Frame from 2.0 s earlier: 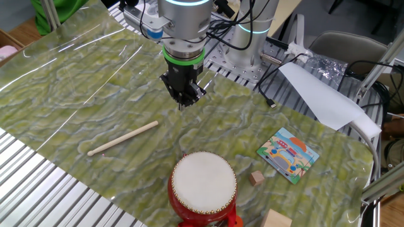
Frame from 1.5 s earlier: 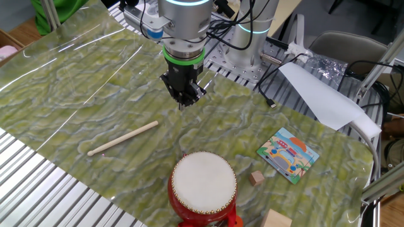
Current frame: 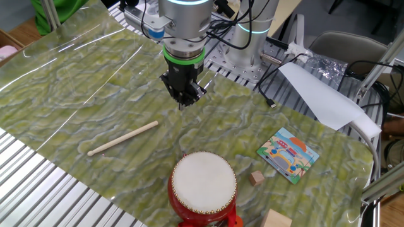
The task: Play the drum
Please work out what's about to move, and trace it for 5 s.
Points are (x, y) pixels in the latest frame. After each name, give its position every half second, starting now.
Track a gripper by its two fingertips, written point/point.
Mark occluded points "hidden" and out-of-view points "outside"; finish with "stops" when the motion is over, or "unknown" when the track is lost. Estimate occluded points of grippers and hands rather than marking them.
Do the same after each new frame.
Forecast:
gripper: (182, 109)/(182, 109) (182, 109)/(182, 109) (182, 108)/(182, 108) (182, 109)/(182, 109) (174, 108)/(174, 108) (170, 107)/(170, 107) (162, 107)/(162, 107) (158, 107)/(158, 107) (157, 105)/(157, 105) (154, 106)/(154, 106) (151, 109)/(151, 109)

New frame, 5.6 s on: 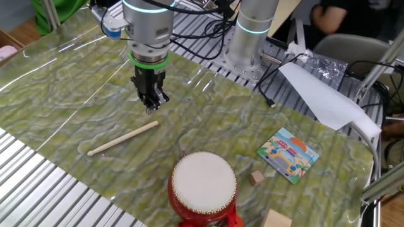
gripper: (149, 112)/(149, 112) (148, 115)/(148, 115) (148, 114)/(148, 114) (148, 115)/(148, 115) (146, 117)/(146, 117) (143, 121)/(143, 121) (144, 122)/(144, 122) (144, 124)/(144, 124) (144, 126)/(144, 126) stops

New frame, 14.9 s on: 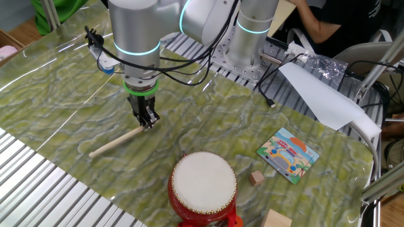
wooden drumstick: (124, 138) (127, 136) (134, 131) (140, 126) (146, 121) (149, 118) (148, 117) (147, 116) (146, 116) stops
gripper: (145, 128)/(143, 126) (149, 125)/(147, 123) (157, 122)/(155, 119) (164, 116)/(162, 113) (170, 112)/(168, 109) (175, 109)/(173, 106) (177, 104)/(175, 101) (173, 103)/(171, 100) (171, 102)/(169, 99) (170, 103)/(167, 100) (168, 104)/(166, 101)

